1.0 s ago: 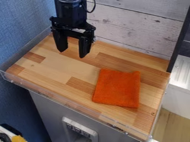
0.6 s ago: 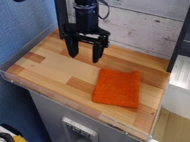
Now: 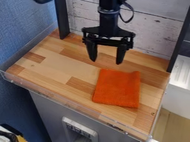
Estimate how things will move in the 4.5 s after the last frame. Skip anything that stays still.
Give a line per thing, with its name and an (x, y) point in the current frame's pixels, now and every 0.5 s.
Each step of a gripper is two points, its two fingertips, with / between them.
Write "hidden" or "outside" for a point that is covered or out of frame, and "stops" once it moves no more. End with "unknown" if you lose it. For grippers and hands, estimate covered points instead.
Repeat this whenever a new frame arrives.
black robot gripper: (94, 61)/(118, 64) (99, 61)/(124, 63) (104, 60)/(129, 61) (111, 63)/(134, 64) (119, 73)/(133, 74) (122, 86)/(126, 86) (120, 88)/(124, 88) (120, 90)/(124, 90) (121, 92)/(124, 92) (119, 93)/(123, 93)

